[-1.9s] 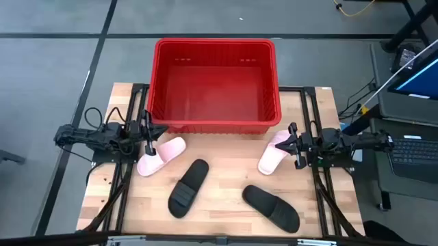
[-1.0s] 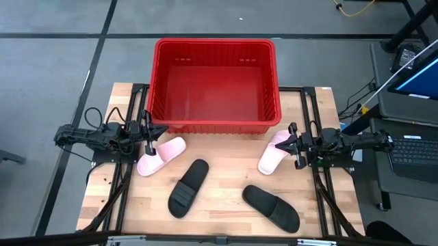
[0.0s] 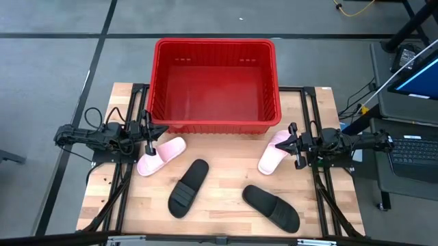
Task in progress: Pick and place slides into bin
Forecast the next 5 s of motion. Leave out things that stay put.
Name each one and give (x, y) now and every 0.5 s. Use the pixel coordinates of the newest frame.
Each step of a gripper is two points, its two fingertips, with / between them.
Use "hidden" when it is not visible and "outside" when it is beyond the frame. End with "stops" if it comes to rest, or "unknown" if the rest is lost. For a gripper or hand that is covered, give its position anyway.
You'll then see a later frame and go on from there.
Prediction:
robot's left gripper: (169, 127)/(170, 127) (169, 127)/(170, 127) (169, 127)/(170, 127) (169, 127)/(170, 127) (169, 127)/(170, 127) (169, 127)/(170, 127) (169, 127)/(170, 127) (169, 127)/(170, 127) (171, 131)/(171, 131) (169, 143)/(169, 143) (174, 139)/(174, 139)
robot's right gripper: (276, 146)/(275, 146) (276, 146)/(275, 146) (276, 146)/(275, 146) (276, 146)/(275, 146) (276, 146)/(275, 146) (276, 146)/(276, 145) (276, 146)/(275, 145) (276, 146)/(275, 145) (276, 146)/(275, 145) (276, 145)/(276, 145) (277, 136)/(277, 136)

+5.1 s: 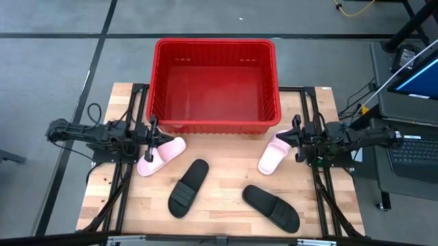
robot's left gripper: (175, 139)/(175, 139) (173, 131)/(173, 132) (177, 140)/(177, 140) (182, 157)/(182, 157) (180, 170)/(180, 170) (180, 191)/(180, 191) (180, 197)/(180, 197) (171, 194)/(171, 194) (168, 192)/(168, 195) (173, 191)/(173, 199) (177, 200)/(176, 208)
robot's right gripper: (276, 136)/(276, 135) (274, 138)/(274, 137) (269, 148)/(269, 148) (262, 151)/(262, 151) (260, 153)/(260, 153) (263, 163)/(263, 162) (260, 165)/(260, 165) stops

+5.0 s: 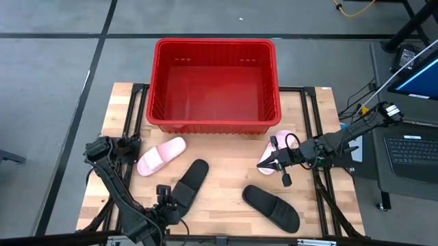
black slide sandal: (188, 188) (188, 188) (190, 187) (190, 187) (190, 187) (190, 182) (191, 180) (191, 182) (197, 186) (201, 169) (200, 138)
robot's left gripper: (177, 200)/(176, 208) (179, 201)/(178, 208) (182, 195)/(181, 202) (184, 195)/(183, 201) (185, 193)/(183, 198) (184, 188)/(183, 192) (185, 188)/(185, 189) (185, 187)/(185, 187) (187, 191)/(187, 191) (192, 187)/(192, 187) (199, 149)/(199, 149)

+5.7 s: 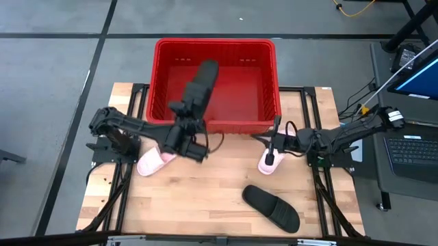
black slide sandal: (198, 95) (188, 87) (178, 80) (175, 77) (177, 79) (178, 85) (179, 89) stops
robot's left gripper: (192, 98)/(192, 98) (172, 78)/(172, 78) (172, 77)/(172, 77) (173, 74)/(173, 74) (178, 72)/(178, 72) (180, 76)/(180, 76) (178, 83)/(178, 83) (179, 84)/(179, 85) (177, 88)/(177, 88) (178, 91)/(179, 91) (175, 89)/(175, 89)
robot's right gripper: (250, 135)/(251, 134) (250, 120)/(250, 120) (255, 100)/(255, 100) (249, 86)/(249, 86) stops

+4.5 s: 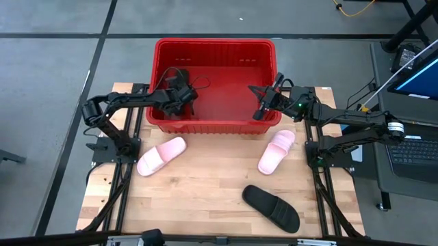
robot's left gripper: (178, 91)/(179, 91) (175, 89)/(175, 89) (178, 93)/(178, 93) (178, 94)/(179, 96) (179, 95)/(181, 100) (176, 94)/(177, 99) (176, 93)/(178, 99) (175, 90)/(177, 95) (183, 87)/(183, 87) (190, 92)/(190, 92) (199, 103)/(199, 103)
robot's right gripper: (249, 86)/(249, 86) (248, 87)/(249, 87) (248, 87)/(249, 87) (248, 87)/(249, 87) (248, 88)/(249, 88) (247, 90)/(247, 89) (247, 90)/(247, 89) (247, 89)/(247, 89) (247, 92)/(247, 92) (257, 108)/(257, 108) (272, 121)/(272, 121)

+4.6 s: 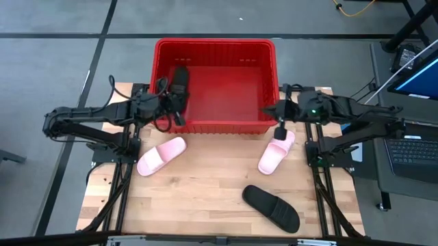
robot's left gripper: (190, 93)/(190, 94) (202, 105)/(202, 105) (217, 117)/(217, 117) (224, 123)/(224, 123) (223, 123)/(223, 123) (206, 149)/(206, 149) (198, 167)/(198, 167) (211, 178)/(211, 178) stops
robot's right gripper: (261, 111)/(261, 111) (274, 125)/(274, 125) (288, 148)/(288, 148) (293, 160)/(293, 160) (282, 173)/(282, 173) (277, 194)/(277, 194) (278, 204)/(278, 204) (276, 201)/(274, 198) (280, 207)/(274, 200) (282, 211)/(276, 205) (277, 208)/(277, 207)

